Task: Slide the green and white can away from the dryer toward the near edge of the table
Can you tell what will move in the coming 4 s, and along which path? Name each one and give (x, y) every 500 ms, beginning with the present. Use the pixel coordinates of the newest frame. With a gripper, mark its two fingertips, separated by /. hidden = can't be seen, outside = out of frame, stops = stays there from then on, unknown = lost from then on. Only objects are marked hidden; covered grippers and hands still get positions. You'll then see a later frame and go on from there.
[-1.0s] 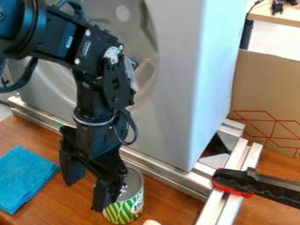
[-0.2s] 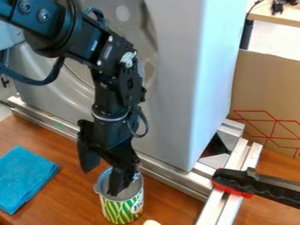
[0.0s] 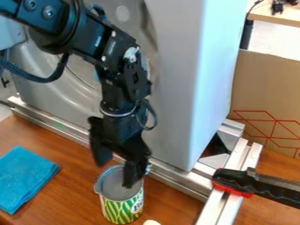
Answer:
green and white can: (120, 194) (120, 194) (120, 194) (120, 196) (115, 201) (107, 209) (88, 223) hidden (79, 223)
black robot gripper: (100, 166)/(127, 187) (116, 162)/(144, 180) (112, 164)/(138, 183) (109, 170)/(134, 188) (85, 185)/(113, 203) (68, 198)/(98, 213) (41, 223)/(73, 223) (36, 218)/(67, 219) (45, 180)/(76, 191)

